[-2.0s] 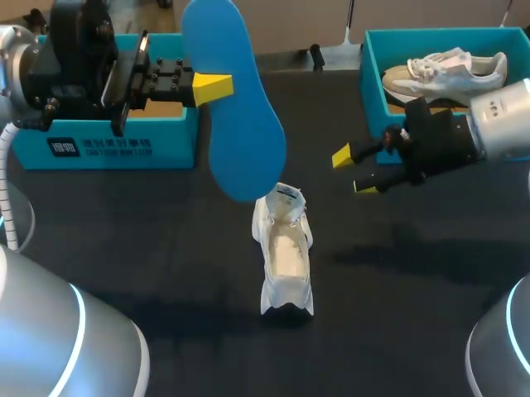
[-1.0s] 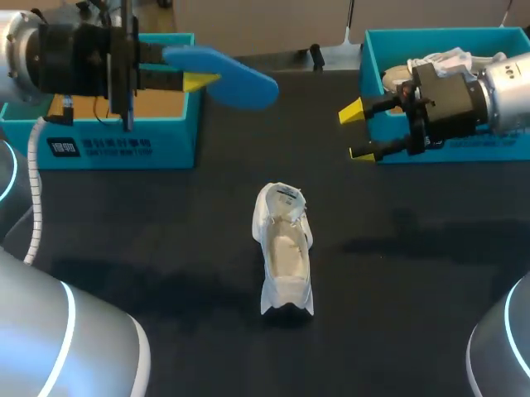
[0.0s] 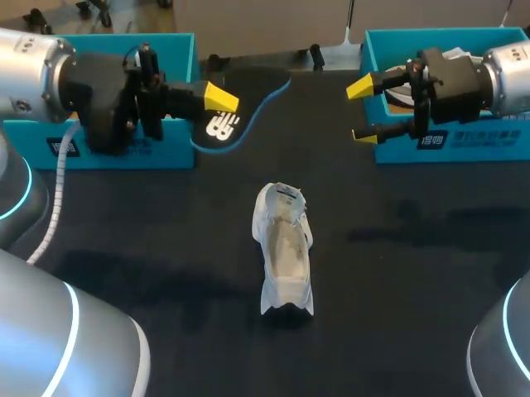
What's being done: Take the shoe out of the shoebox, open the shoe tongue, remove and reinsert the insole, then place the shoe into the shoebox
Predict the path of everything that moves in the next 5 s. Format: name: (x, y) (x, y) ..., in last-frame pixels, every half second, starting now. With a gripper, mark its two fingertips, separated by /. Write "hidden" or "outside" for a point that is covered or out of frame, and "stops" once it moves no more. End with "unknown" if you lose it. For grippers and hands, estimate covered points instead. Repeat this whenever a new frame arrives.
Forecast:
black and blue insole: (238, 109) (244, 111) (249, 113) (252, 121) (259, 128) (270, 126) (277, 126) stops
robot's left gripper: (237, 108)/(237, 111) (251, 117)/(251, 119) (250, 126)/(250, 127) (253, 134)/(253, 136) (260, 138)/(259, 139) (271, 133)/(270, 134) (280, 135)/(279, 136) stops
robot's right gripper: (348, 98)/(353, 134) (348, 98)/(353, 134) (347, 85)/(351, 123) (338, 81)/(342, 120) (323, 80)/(329, 118) (310, 84)/(316, 123) (297, 84)/(303, 124) (289, 88)/(296, 128) (285, 97)/(290, 122) (283, 101)/(287, 121) (284, 104)/(287, 119)

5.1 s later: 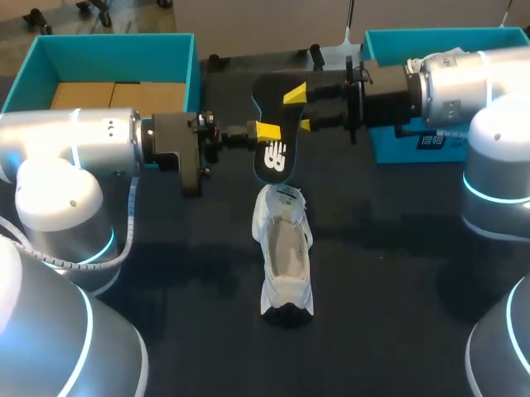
black and blue insole: (279, 126) (279, 126) (279, 124) (280, 124) (284, 129) (287, 134) (290, 140) (297, 151) (303, 161) stops
robot's left gripper: (279, 134)/(279, 135) (279, 134)/(279, 135) (279, 134)/(279, 136) (279, 132)/(278, 139) (246, 128)/(237, 156) (231, 122)/(221, 152) (240, 99)/(215, 133) (251, 75)/(218, 114) (266, 63)/(220, 94) (303, 55)/(251, 77) (329, 66)/(273, 74)
robot's right gripper: (284, 102)/(286, 117) (285, 107)/(286, 117) (286, 111)/(286, 114) (286, 112)/(286, 114) (294, 126)/(294, 128) (297, 137)/(297, 139) (297, 137)/(297, 138) (305, 143)/(306, 144) (311, 153)/(311, 154) stops

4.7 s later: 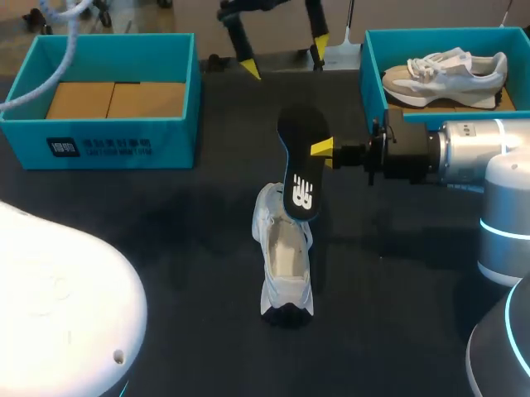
black and blue insole: (303, 161) (303, 161) (303, 161) (303, 161) (303, 161) (303, 161) (303, 161) (303, 161) (303, 161) (297, 165) (286, 171)
robot's left gripper: (317, 58)/(263, 75) (331, 69)/(275, 73) (330, 58)/(274, 67) (302, 53)/(251, 75) (289, 65)/(246, 95) (269, 62)/(238, 102) (238, 72)/(219, 113) (230, 84)/(218, 124) (222, 108)/(225, 146) (243, 116)/(243, 154) (260, 126)/(258, 163)
robot's right gripper: (311, 153)/(311, 154) (311, 153)/(311, 154) (312, 153)/(312, 154) (311, 153)/(312, 154) (311, 153)/(311, 154) (311, 153)/(311, 154) (311, 153)/(311, 154) (311, 153)/(311, 154) (311, 153)/(311, 154) (303, 160)/(303, 161) (294, 163)/(294, 164)

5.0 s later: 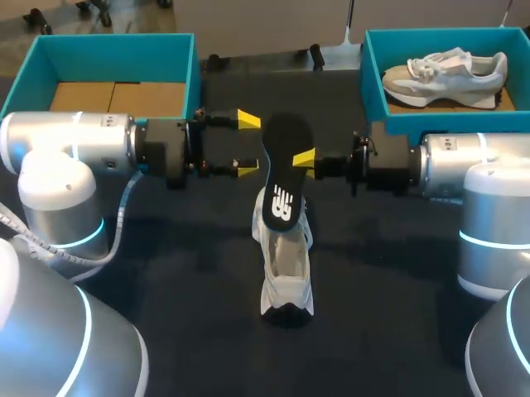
black and blue insole: (286, 171) (284, 171) (283, 171) (283, 171) (283, 171) (283, 170) (281, 171) (268, 179) (251, 200) (244, 212) (252, 220)
robot's left gripper: (260, 126)/(258, 163) (271, 131)/(270, 157) (280, 133)/(279, 150) (288, 136)/(286, 149) (294, 138)/(292, 150) (296, 142)/(295, 145) (294, 144)/(293, 146) (282, 148)/(282, 150) (267, 167)/(267, 170) (265, 180)/(264, 182) (274, 190)/(274, 192)
robot's right gripper: (294, 163)/(294, 164) (291, 164)/(291, 165) (291, 164)/(291, 165) (291, 164)/(291, 165) (291, 164)/(291, 165) (291, 164)/(291, 165) (293, 159)/(294, 168) (323, 150)/(326, 177) (337, 152)/(344, 174) (363, 163)/(366, 169) (383, 196)/(378, 187)

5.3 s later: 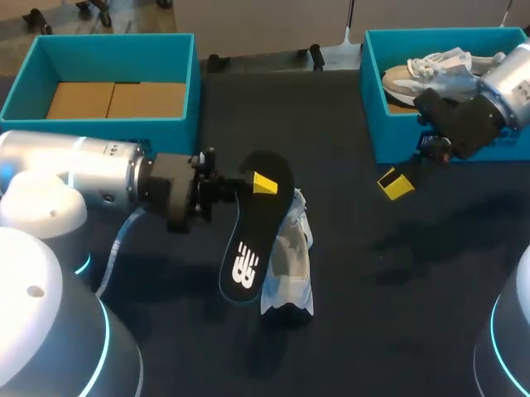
black and blue insole: (257, 225) (258, 235) (258, 241) (250, 253) (245, 264) (238, 275) (235, 280) (234, 283) (241, 281) (249, 279) (258, 277)
robot's left gripper: (276, 191)/(276, 193) (284, 201)/(284, 204) (286, 207)/(286, 210) (276, 218)/(277, 221) (273, 237)/(273, 241) (271, 246)/(271, 249) (266, 248)/(266, 251) (264, 255)/(264, 259) (273, 261)/(273, 264) (278, 262)/(278, 265) (280, 266)/(280, 269)
robot's right gripper: (388, 197)/(382, 189) (392, 238)/(380, 212) (385, 246)/(374, 213) (363, 267)/(360, 230) (350, 275)/(347, 234) (336, 285)/(333, 243) (333, 286)/(329, 244) (326, 291)/(324, 249) (325, 290)/(324, 249) (323, 286)/(322, 245) (323, 286)/(321, 245)

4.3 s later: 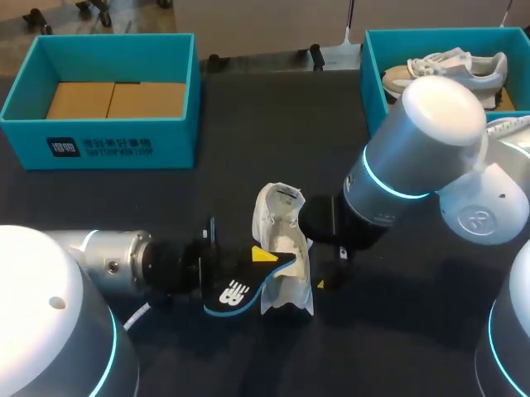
black and blue insole: (245, 280) (254, 278) (263, 275) (271, 273) (277, 272) (280, 271) (279, 270) (279, 269) (281, 266) (283, 263) (287, 259)
robot's left gripper: (277, 262)/(277, 265) (278, 262)/(278, 265) (289, 261)/(289, 265) (295, 262)/(295, 266) (302, 265)/(302, 268) (299, 263)/(299, 266) (294, 261)/(294, 264) stops

